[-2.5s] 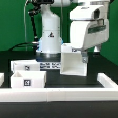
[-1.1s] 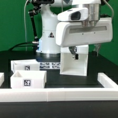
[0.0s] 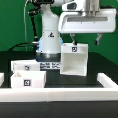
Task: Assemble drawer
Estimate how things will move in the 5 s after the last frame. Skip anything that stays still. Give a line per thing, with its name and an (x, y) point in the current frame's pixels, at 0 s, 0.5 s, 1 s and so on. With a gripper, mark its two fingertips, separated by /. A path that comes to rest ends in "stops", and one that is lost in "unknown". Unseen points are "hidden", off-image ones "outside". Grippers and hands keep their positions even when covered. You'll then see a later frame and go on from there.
white drawer housing: (74, 59) (74, 59) (74, 59) (74, 59) (74, 59) (72, 59) (72, 59) (72, 63) (74, 68) (76, 71) (76, 70)
gripper: (77, 44)/(94, 43) (77, 42)/(94, 41) (74, 41)/(91, 42) (79, 47)/(94, 48) (84, 49)/(89, 49) (86, 49)/(87, 49) (86, 49)/(87, 49) (86, 52)/(87, 52) (89, 55)/(90, 55) (92, 57)/(93, 57) (93, 57)/(94, 57)

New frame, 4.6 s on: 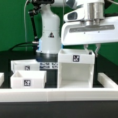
white drawer housing: (76, 72) (76, 70) (80, 68) (84, 67) (86, 67) (92, 70) (95, 73) stops
gripper: (92, 57)/(93, 57) (93, 57)/(94, 57) (96, 56)/(97, 56) (97, 56)/(98, 56) (96, 56)/(96, 56) (101, 61)/(102, 61) (105, 64)/(106, 64) (104, 64)/(108, 64) (97, 56)/(111, 57) (94, 50)/(112, 49) (80, 47)/(102, 44)

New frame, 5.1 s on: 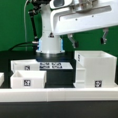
white drawer tray with knob: (28, 80) (28, 80) (28, 80) (28, 80) (28, 80) (28, 80) (28, 80) (28, 80) (29, 80) (29, 80) (30, 78)
gripper: (79, 47)/(101, 44) (65, 49)/(86, 45) (45, 53)/(66, 52) (39, 54)/(60, 53) (28, 65)/(48, 64) (26, 71)/(47, 70) (28, 76)/(48, 75) (33, 81)/(52, 81) (35, 82)/(50, 82) (42, 82)/(43, 82) (42, 80)/(44, 80)

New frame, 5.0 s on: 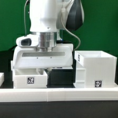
white drawer tray with knob: (30, 78) (31, 76) (36, 78) (41, 79) (48, 80) (55, 80) (62, 81) (64, 82) (66, 82) (67, 82) (70, 84)
gripper: (42, 80)/(44, 80) (42, 77)/(43, 76) (43, 77)/(44, 77) (43, 78)/(44, 77) (45, 78)/(45, 78) (45, 78)/(45, 78) (53, 79)/(53, 79) (52, 80)/(52, 80) (58, 80)/(58, 80) (58, 81)/(58, 81) (61, 82)/(61, 81)

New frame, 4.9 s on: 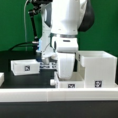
white drawer tray with knob: (69, 84) (71, 84) stops
gripper: (61, 82)/(60, 81) (62, 82)/(62, 82) (63, 82)/(63, 82) (63, 82)/(62, 82) (63, 81)/(62, 77) (62, 72)/(61, 66) (52, 74)/(52, 67) (45, 80)/(42, 73) (49, 86)/(47, 78) (52, 89)/(52, 80) (57, 90)/(56, 81)

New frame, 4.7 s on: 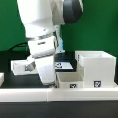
white drawer tray with knob: (71, 84) (72, 84) (74, 84) (75, 84) (75, 84) (83, 83) (88, 83) (92, 83) stops
gripper: (52, 89)/(52, 80) (57, 90)/(57, 81) (57, 90)/(56, 81) (59, 90)/(56, 82) (59, 91)/(55, 83) (68, 89)/(63, 81) (71, 90)/(66, 82) (76, 89)/(70, 81) (62, 88)/(57, 80) (44, 74)/(44, 69) (38, 70)/(40, 65)

